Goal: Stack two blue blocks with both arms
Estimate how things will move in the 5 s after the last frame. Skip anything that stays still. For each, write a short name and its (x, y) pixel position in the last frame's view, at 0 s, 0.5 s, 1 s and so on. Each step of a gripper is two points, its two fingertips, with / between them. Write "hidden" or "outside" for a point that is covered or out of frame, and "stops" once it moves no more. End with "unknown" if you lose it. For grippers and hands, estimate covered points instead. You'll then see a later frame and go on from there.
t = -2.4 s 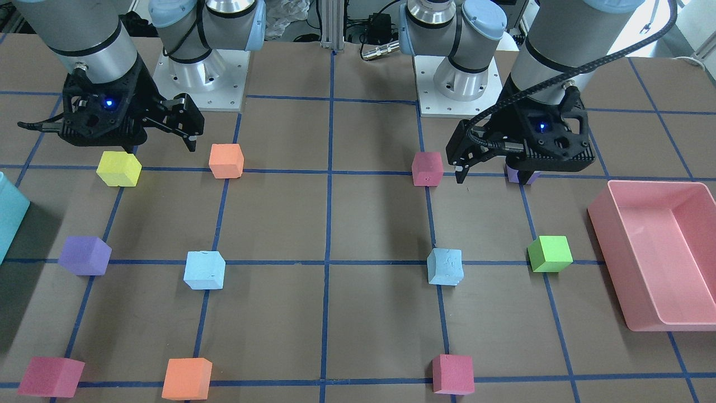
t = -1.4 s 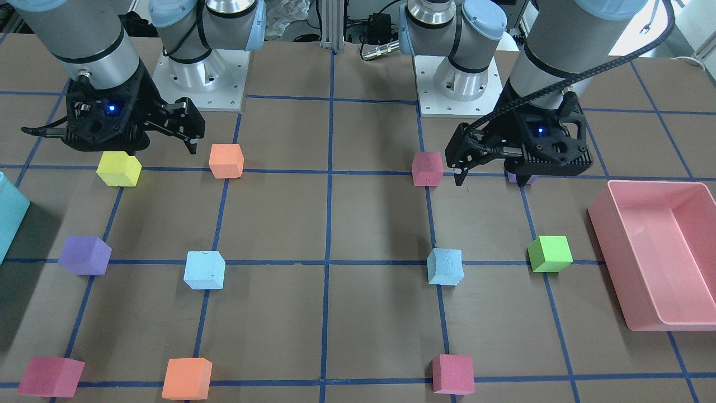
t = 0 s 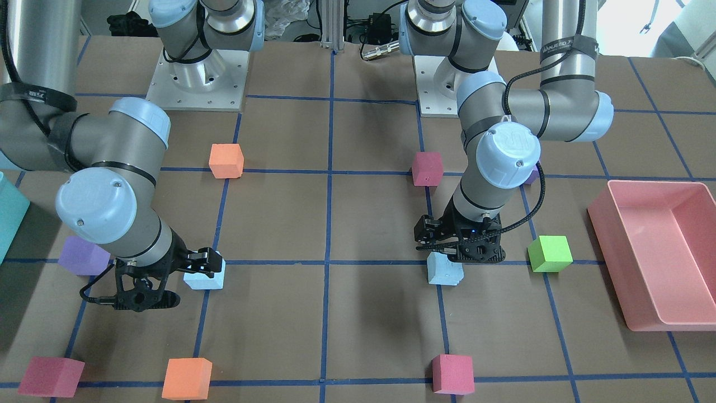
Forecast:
light blue block: (205, 270) (205, 270) (205, 270) (211, 267) (217, 264) (250, 247) (287, 228) (321, 210) (325, 210) stops
light blue block: (445, 266) (445, 266) (445, 266) (445, 266) (445, 266) (445, 266) (444, 266) (443, 266) (444, 261) (441, 254) (422, 240)
robot's left gripper: (468, 247)/(426, 246) (462, 258)/(422, 257) (463, 260)/(424, 259) (464, 264)/(424, 262) (463, 265)/(424, 263) (462, 266)/(425, 264) (455, 268)/(433, 267) (455, 267)/(433, 265) (455, 262)/(432, 260) (455, 254)/(432, 252) (447, 245)/(424, 242)
robot's right gripper: (211, 272)/(164, 274) (218, 273)/(173, 275) (223, 267)/(179, 269) (222, 269)/(183, 271) (224, 266)/(198, 268) (292, 225)/(266, 225) (324, 209)/(301, 209) (332, 208)/(309, 209) (339, 206)/(317, 207) (344, 204)/(309, 206) (332, 204)/(293, 206)

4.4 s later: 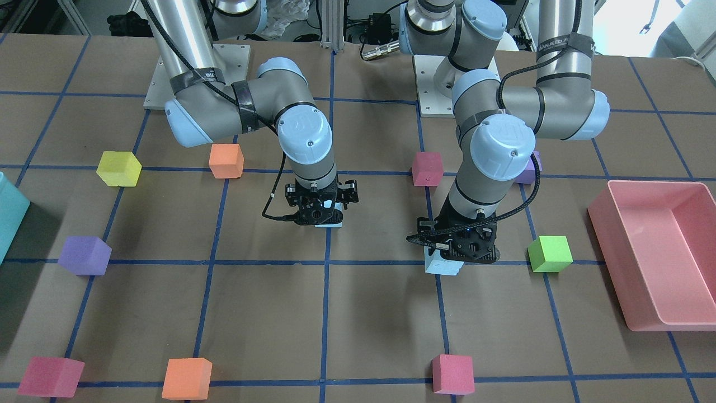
light blue block: (444, 256) (424, 242) (404, 229) (372, 214) (339, 199) (326, 194) stops
robot's left gripper: (455, 255)/(432, 253) (451, 247)/(428, 244) (412, 226)/(389, 224) (355, 201)/(333, 201) (337, 191)/(316, 191) (334, 194)/(313, 193) (336, 195)/(314, 195) (338, 195)/(316, 194) (343, 194)/(311, 193) (345, 194)/(309, 193) (381, 179)/(335, 174)
robot's right gripper: (343, 205)/(310, 207) (338, 205)/(299, 207) (276, 198)/(231, 202) (229, 180)/(177, 184) (205, 171)/(151, 174) (204, 167)/(149, 171) (203, 162)/(148, 166) (203, 162)/(147, 166) (197, 156)/(140, 159) (187, 154)/(130, 155) (188, 152)/(130, 153)

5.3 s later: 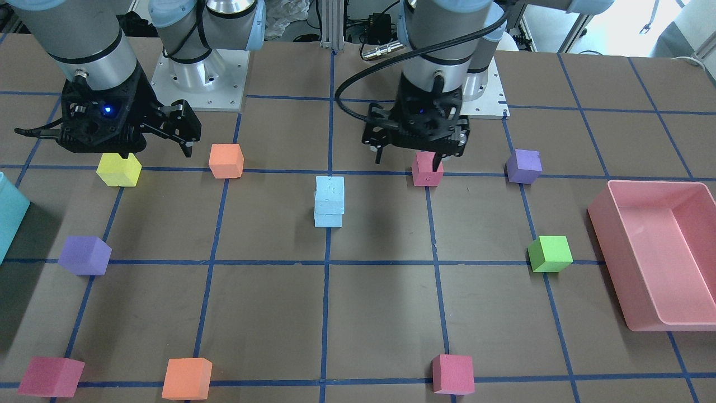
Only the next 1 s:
robot's left gripper: (431, 169)/(380, 162) (518, 144)/(461, 139) (522, 138)/(465, 133)
robot's right gripper: (189, 153)/(131, 155) (186, 160)/(128, 161) (180, 168)/(122, 169)

